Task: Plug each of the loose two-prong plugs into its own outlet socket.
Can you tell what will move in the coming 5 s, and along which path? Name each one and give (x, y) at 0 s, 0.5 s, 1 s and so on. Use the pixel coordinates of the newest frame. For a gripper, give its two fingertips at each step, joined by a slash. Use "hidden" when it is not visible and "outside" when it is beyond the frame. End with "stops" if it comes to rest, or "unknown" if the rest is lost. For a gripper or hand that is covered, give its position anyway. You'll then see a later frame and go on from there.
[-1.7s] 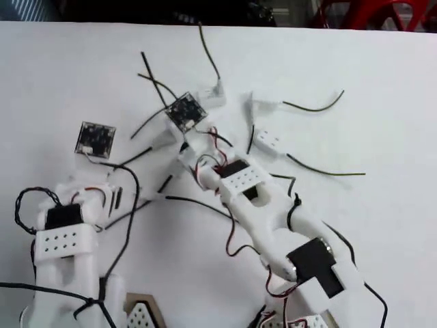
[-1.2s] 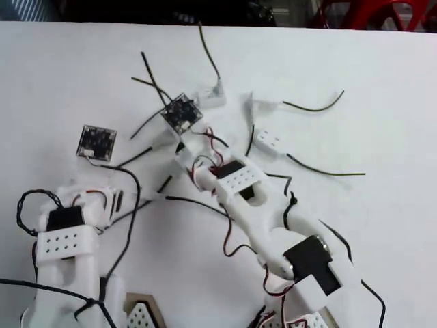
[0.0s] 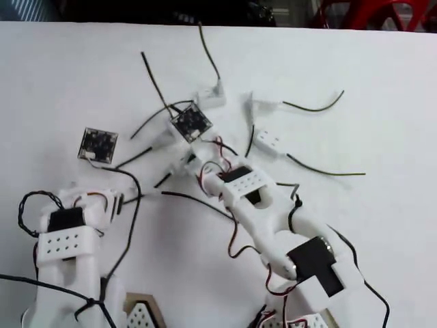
white two-prong plug with black cord: (150, 192) (156, 180) (159, 174) hidden hidden hidden (214, 131) (233, 151) (251, 170) stops
white outlet socket with black cord: (184, 162) (190, 153) (197, 146) (202, 143) (208, 139) stops
white plug with hooked black cord: (193, 150) (199, 141) (206, 134) (211, 130) (216, 126) stops
right gripper: (188, 159)/(200, 149) (194, 149)/(207, 140) (194, 148)/(207, 139) (185, 159)/(197, 150) (175, 169)/(186, 160) (191, 162)/(205, 156) (214, 150)/(230, 147) (245, 155)/(264, 155) (270, 165)/(290, 165) (258, 174)/(274, 167) (240, 174)/(253, 165)

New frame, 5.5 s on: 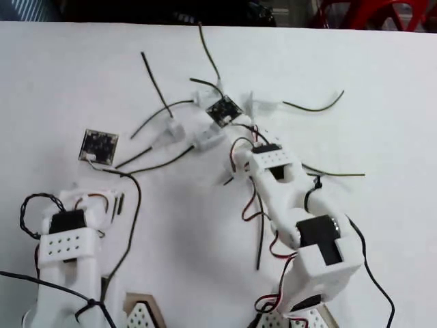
white two-prong plug with black cord: hidden hidden (311, 184) (321, 192) (334, 202) (336, 204) (332, 207) (332, 214) (315, 220) (264, 212) (235, 217)
white outlet socket with black cord: (270, 143) (288, 145) (294, 142) stops
right gripper: (241, 172)/(253, 162) (280, 167)/(294, 159) (308, 170)/(324, 167) (327, 177)/(343, 175) (343, 184)/(359, 185) (349, 195)/(363, 184) (337, 207)/(346, 190) (333, 220)/(340, 202) (316, 226)/(324, 210) (263, 217)/(272, 204) (233, 221)/(242, 207)

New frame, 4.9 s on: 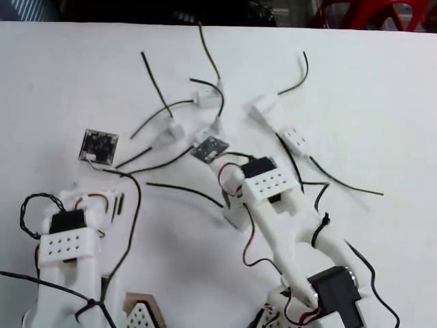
white two-prong plug with black cord: (235, 217) (234, 217) (234, 217) (234, 218) (243, 224) stops
right gripper: (234, 221)/(242, 208) (231, 221)/(240, 207) (231, 228)/(239, 212) (231, 226)/(238, 212) (239, 229)/(246, 215) (241, 230)/(249, 216) (240, 233)/(248, 219) (239, 238)/(247, 223) (237, 233)/(245, 218) stops

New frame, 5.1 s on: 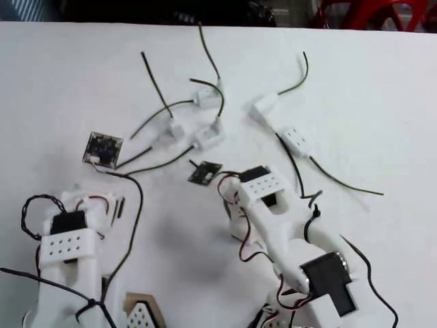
white two-prong plug with black cord: (244, 224) (244, 225) (241, 226) (238, 227) (238, 228) (242, 228) (244, 228) (244, 229) (253, 210) (271, 183) (295, 163)
left gripper: (94, 210)/(103, 211) (94, 210)/(103, 211) (94, 210)/(103, 211) (94, 210)/(103, 211) (94, 210)/(103, 211) (94, 210)/(103, 211) (94, 210)/(103, 211) (94, 210)/(103, 211) (94, 210)/(103, 211) (117, 196)/(134, 202) (174, 161)/(212, 179)
right gripper: (239, 233)/(249, 219) (242, 227)/(252, 213) (238, 230)/(248, 216) (234, 233)/(244, 219) (234, 235)/(243, 221) (237, 234)/(246, 221) (240, 234)/(249, 222) (240, 234)/(249, 222) (249, 215)/(258, 204) (265, 185)/(276, 178) (287, 158)/(301, 160)

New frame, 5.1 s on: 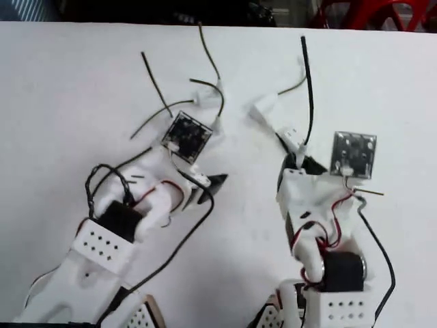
white two-prong plug with black cord: (300, 159) (314, 156) (302, 146) (303, 150) (314, 148) stops
white outlet socket with black cord: (296, 141) (296, 141) hidden hidden hidden hidden hidden hidden hidden (249, 153) (249, 152)
left gripper: (186, 154)/(227, 175) (231, 139)/(268, 161) (279, 136)/(305, 157) (290, 132)/(311, 154) (292, 135)/(308, 159) (291, 139)/(304, 160) (290, 144)/(299, 161) (273, 144)/(284, 160) (257, 144)/(269, 159) (244, 144)/(257, 158) (243, 144)/(256, 158)
right gripper: (291, 153)/(306, 156) (308, 148)/(321, 152) (295, 142)/(309, 148) (296, 145)/(311, 151) (307, 143)/(320, 152) stops

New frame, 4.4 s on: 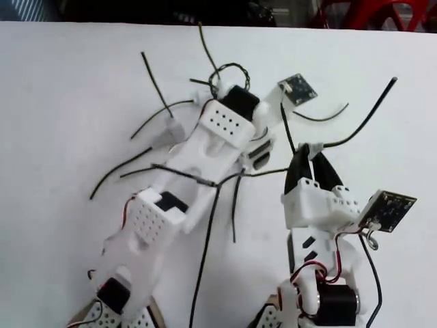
white two-prong plug with black cord: (313, 150) (312, 150) (311, 150) (310, 150) (310, 150) (309, 151) (291, 156) (268, 162) (215, 192) (188, 210) (187, 207)
white outlet socket with black cord: (249, 153) (249, 152) (249, 151) hidden hidden hidden hidden (195, 199) (193, 197) stops
joined white socket and plug: (271, 110) (267, 110) (264, 111) stops
left gripper: (244, 144)/(257, 158) (244, 144)/(257, 158) (243, 144)/(256, 158) (236, 148)/(247, 170) (228, 153)/(238, 186) (207, 156)/(217, 188) (184, 180)/(198, 214) (169, 177)/(188, 199) (138, 164)/(173, 169) (128, 165)/(168, 169) (148, 173)/(183, 183)
right gripper: (305, 144)/(318, 151) (305, 144)/(318, 151) (304, 144)/(317, 152) (304, 144)/(317, 152) (303, 145)/(316, 152) (302, 146)/(315, 153) (284, 150)/(298, 154) (261, 156)/(275, 156) (206, 190)/(220, 183) (179, 211)/(194, 202) (178, 209)/(193, 200)

